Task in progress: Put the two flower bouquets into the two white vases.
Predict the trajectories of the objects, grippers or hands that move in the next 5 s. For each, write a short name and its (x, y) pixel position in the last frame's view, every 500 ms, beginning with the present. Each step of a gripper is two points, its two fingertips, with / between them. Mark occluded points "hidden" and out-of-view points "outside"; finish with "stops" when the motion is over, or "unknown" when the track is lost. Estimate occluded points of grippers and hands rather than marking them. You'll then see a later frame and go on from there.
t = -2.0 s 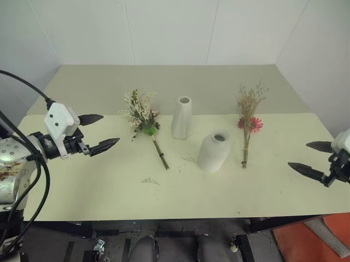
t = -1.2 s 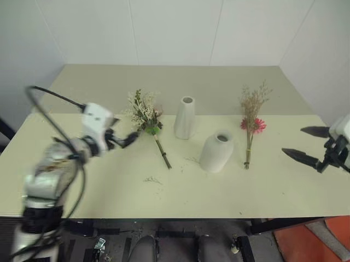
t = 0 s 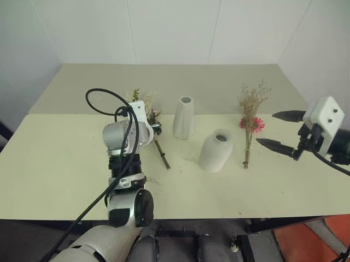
pink rose and cream bouquet: (147, 120) (152, 120) (135, 84) (90, 30) (113, 17) (139, 21) (162, 26) (182, 29) (190, 46) (189, 63) (174, 65)
left gripper: (141, 131)/(156, 129) (150, 133)/(155, 132) (142, 104)/(146, 103) (113, 49)/(117, 47) (135, 32)/(138, 31) (157, 39)/(160, 38) (177, 45)/(180, 44) (191, 59)/(194, 59) (190, 71)/(205, 75) (182, 83)/(201, 92) (141, 96)/(157, 112)
right gripper: (272, 115)/(255, 139) (279, 111)/(261, 135) (288, 113)/(268, 135) (290, 113)/(268, 136) (297, 116)/(273, 138) (297, 120)/(272, 141) (297, 126)/(271, 145) (300, 123)/(273, 144) (303, 123)/(275, 143) (304, 124)/(276, 143) (283, 127)/(259, 138)

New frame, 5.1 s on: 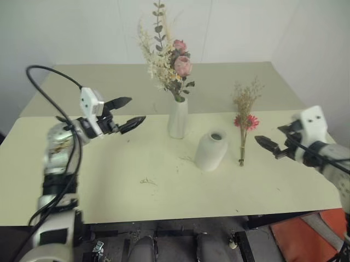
dried bouquet with magenta flowers: (251, 119) (251, 119) (247, 116) (261, 91) (308, 14) (261, 37) (259, 40) (260, 39) (254, 41) (241, 58) (227, 83)
left gripper: (132, 98)/(146, 116) (160, 111)/(164, 142) (163, 116)/(169, 145) (162, 114)/(168, 144) (158, 106)/(164, 137) (154, 109)/(159, 139) stops
right gripper: (277, 128)/(255, 136) (256, 111)/(240, 136) (250, 113)/(242, 133) (260, 106)/(256, 110) (283, 42)/(278, 44) (238, 70)/(234, 71) (237, 75)/(233, 76) (239, 73)/(235, 75) (231, 76)/(227, 77) (222, 96)/(219, 97) (224, 111)/(213, 117)

